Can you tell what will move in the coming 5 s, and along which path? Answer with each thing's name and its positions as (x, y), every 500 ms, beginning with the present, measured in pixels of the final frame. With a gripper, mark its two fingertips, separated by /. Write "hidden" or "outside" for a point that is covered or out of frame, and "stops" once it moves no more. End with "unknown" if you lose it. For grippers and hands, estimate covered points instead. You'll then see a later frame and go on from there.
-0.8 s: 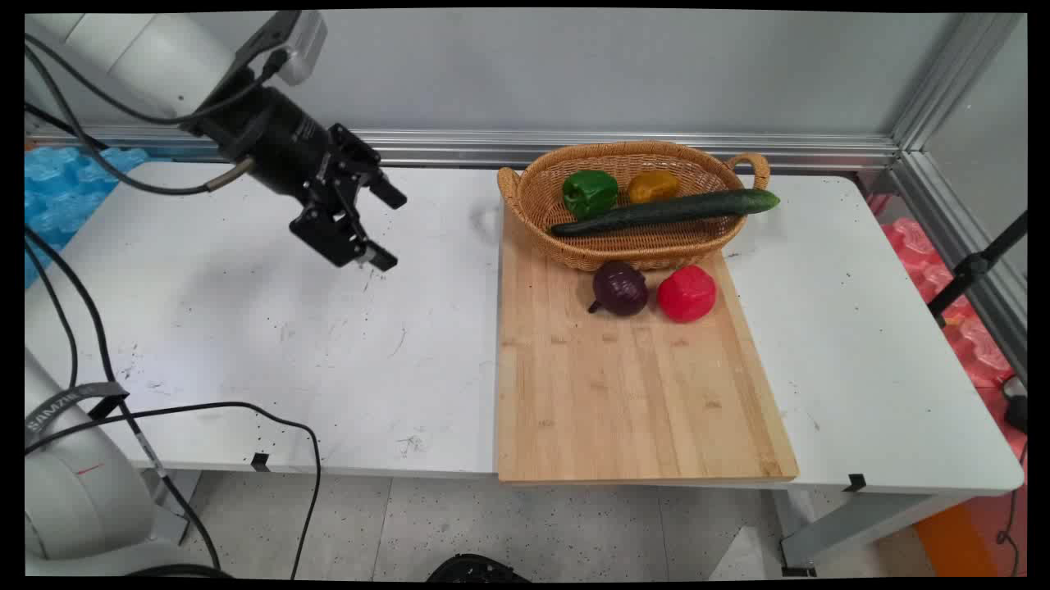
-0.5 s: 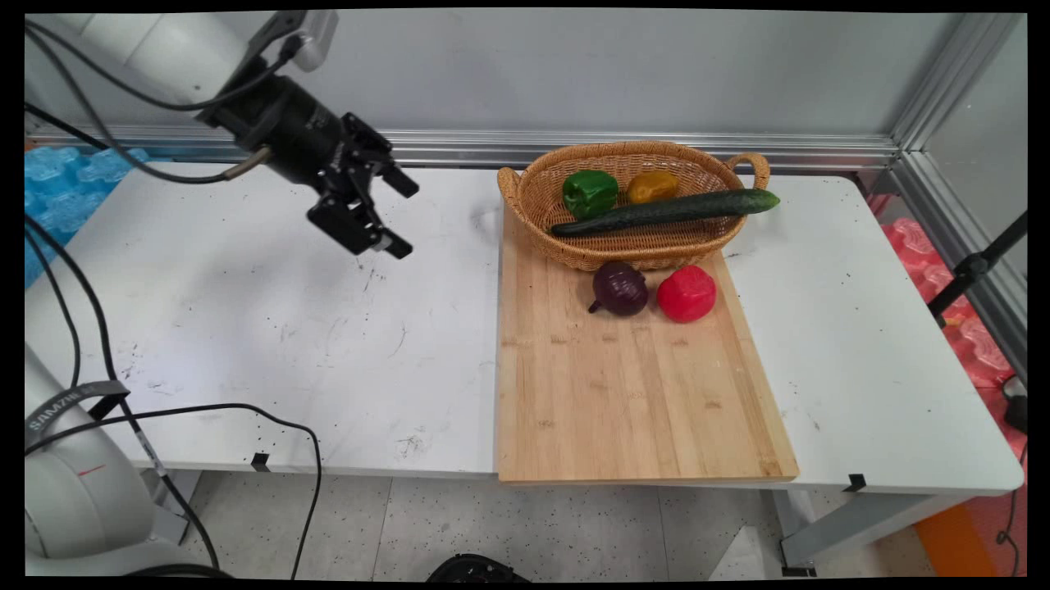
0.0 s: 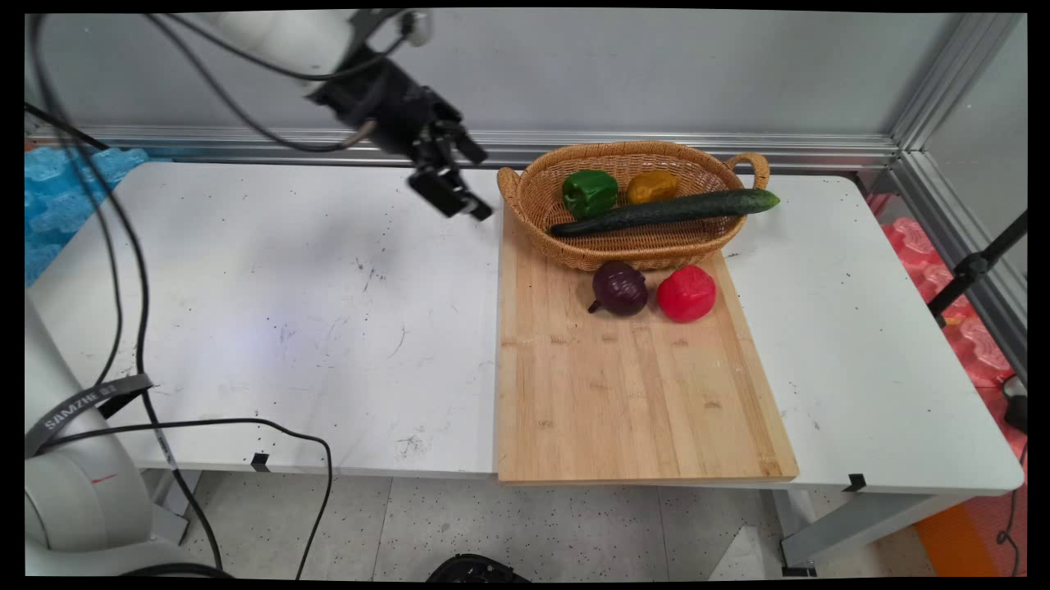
long green cucumber: (666, 210) (666, 210) (666, 210) (666, 210) (666, 210) (671, 205) (677, 199) (682, 189) (688, 176) (675, 201) (650, 275)
black robot gripper: (487, 215)/(482, 159) (544, 202)/(539, 148) (598, 192)/(593, 140) (630, 207)/(626, 159) (662, 222)/(659, 177) (676, 221)/(672, 182) (683, 214)/(677, 182) (689, 205)/(682, 175) (693, 194)/(688, 163) (679, 222)/(676, 188) (653, 298)/(653, 261)

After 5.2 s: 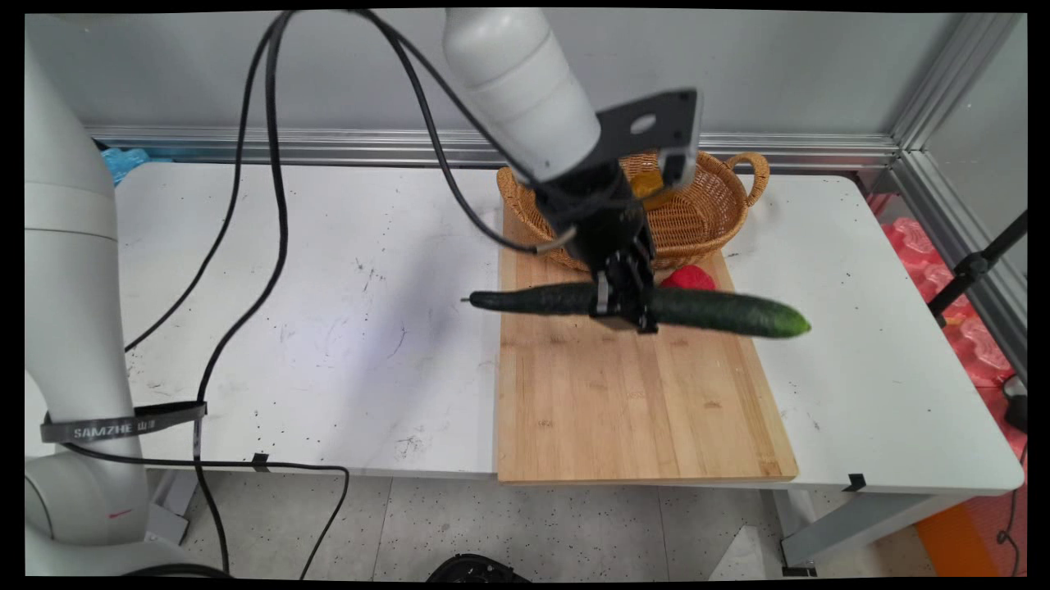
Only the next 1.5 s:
long green cucumber: (643, 306) (637, 360) (632, 393) (627, 408)
black robot gripper: (646, 329)/(646, 292) (637, 383)/(640, 346) (630, 416)/(635, 379) (623, 433)/(630, 395)

